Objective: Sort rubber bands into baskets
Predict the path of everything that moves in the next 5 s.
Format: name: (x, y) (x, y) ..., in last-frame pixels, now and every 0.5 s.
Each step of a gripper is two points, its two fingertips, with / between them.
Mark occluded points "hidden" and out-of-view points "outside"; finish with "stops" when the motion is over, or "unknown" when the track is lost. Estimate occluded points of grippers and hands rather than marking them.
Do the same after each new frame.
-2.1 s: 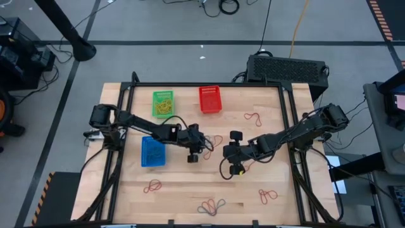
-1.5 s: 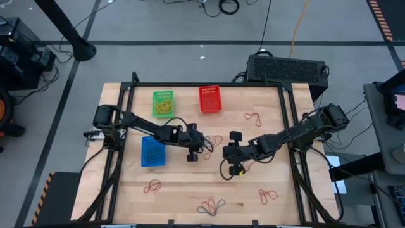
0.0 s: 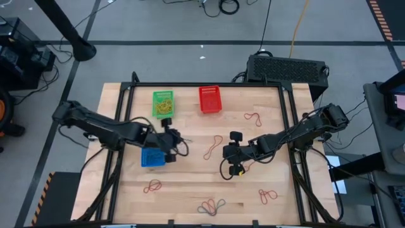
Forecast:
grey rubber band: (185, 142) hidden hidden hidden hidden hidden (154, 153) stops
robot's left gripper: (184, 139)/(184, 139) (162, 134)/(162, 134) (154, 139)/(154, 139) (155, 149)/(155, 149) (151, 142)/(151, 146) (163, 144)/(164, 149) (192, 169)/(191, 174) (199, 182)/(197, 187) stops
robot's right gripper: (223, 156)/(224, 152) (222, 157)/(222, 152) (221, 157)/(221, 152) (221, 157)/(221, 152) (221, 157)/(221, 152) (218, 162)/(218, 157) (227, 196)/(224, 191) (220, 209)/(217, 205) (219, 209)/(216, 205) (220, 208)/(220, 207) (221, 204)/(221, 204)

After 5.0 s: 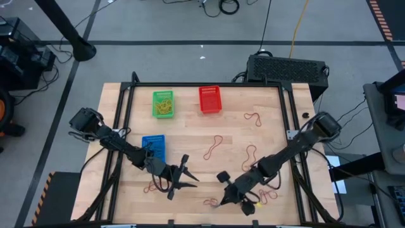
grey rubber band: (214, 208) (210, 196) (208, 187) (209, 183) (209, 178) (208, 177) (205, 177) (192, 171) (173, 160) (154, 150) hidden
red rubber band: (211, 203) (216, 205) (220, 206) stops
robot's left gripper: (199, 182)/(197, 187) (199, 183)/(197, 189) (204, 180)/(202, 185) (207, 178)/(205, 183) (207, 178)/(205, 183) (207, 175)/(206, 179) (206, 176)/(206, 177) (188, 158)/(188, 159) (157, 143)/(157, 143) (151, 153)/(151, 153) (151, 153)/(151, 153)
robot's right gripper: (221, 204)/(221, 204) (215, 193)/(215, 193) (210, 184)/(210, 184) (210, 181)/(210, 181) (208, 174)/(208, 174) (208, 174)/(208, 174) (209, 174)/(208, 172) (214, 171)/(212, 163) (217, 156)/(216, 150) stops

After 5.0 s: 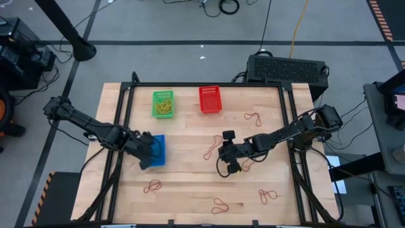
red rubber band: (213, 147) (213, 147) (213, 147) (213, 147) (213, 147) (213, 147) (214, 146) (211, 133) (208, 103) hidden hidden
robot's left gripper: (151, 153)/(151, 153) (154, 148)/(156, 153) (177, 139)/(179, 146) (205, 145)/(206, 152) (214, 146)/(216, 151) (208, 143)/(210, 148) (210, 149)/(210, 150) (208, 126)/(208, 126) (208, 97)/(208, 97) (207, 87)/(207, 87) (207, 90)/(207, 90)
robot's right gripper: (219, 155)/(218, 149) (219, 155)/(218, 149) (215, 154)/(215, 148) (223, 152)/(222, 146) (227, 152)/(227, 146) stops

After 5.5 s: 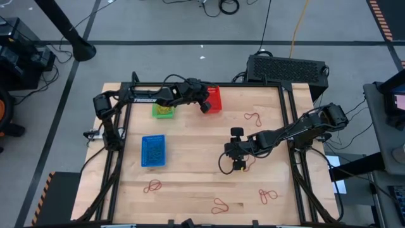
red rubber band: (267, 196) (267, 196) (267, 196) hidden hidden hidden hidden hidden (228, 171) (224, 165) (223, 165)
robot's left gripper: (207, 93)/(209, 95) (201, 108)/(202, 111) (185, 151)/(185, 156) (200, 165)/(199, 170) (207, 158)/(206, 163) (206, 158)/(205, 163) (206, 158)/(205, 163) (217, 169)/(215, 173) (223, 164)/(222, 168) (224, 158)/(223, 162) (223, 159)/(223, 161)
robot's right gripper: (228, 152)/(227, 146) (228, 153)/(228, 147) (229, 162)/(228, 156) (254, 197)/(254, 192) (264, 197)/(265, 191) (263, 195)/(263, 189) (265, 198)/(265, 198) (241, 189)/(241, 189) (226, 167)/(226, 167) (224, 162)/(224, 162) (224, 162)/(224, 162)

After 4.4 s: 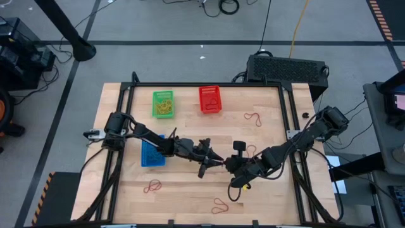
red rubber band: (224, 165) (223, 165) (223, 163) (217, 132) (213, 109) (211, 99) stops
robot's left gripper: (224, 160)/(223, 164) (223, 158)/(223, 162) (223, 160)/(223, 160) (221, 135)/(221, 135) (206, 95)/(206, 95) (205, 93)/(206, 94) (204, 93)/(207, 96) (204, 95)/(207, 98) (187, 130)/(187, 134) (162, 174)/(162, 180) (153, 184)/(153, 189)
robot's right gripper: (224, 162)/(224, 162) (224, 162)/(224, 162) (224, 163)/(225, 161) (225, 162)/(226, 155) (226, 161)/(227, 154) (226, 161)/(227, 154) (226, 161)/(227, 154) (226, 161)/(227, 154) (226, 162)/(227, 155) (222, 165)/(222, 159) (220, 166)/(220, 160)

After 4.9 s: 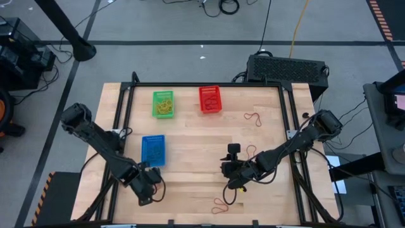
red rubber band: (153, 186) (153, 186) (153, 186) (154, 187) (168, 177) (186, 136) (203, 102) (209, 100) stops
robot's left gripper: (154, 184)/(154, 189) (153, 185)/(153, 190) (151, 186)/(151, 191) (151, 190)/(151, 190) (165, 186)/(165, 186) (186, 130)/(186, 130) (203, 98)/(203, 98) (210, 97)/(211, 98) (208, 98)/(210, 100) (194, 101)/(196, 104) (160, 136)/(161, 140)

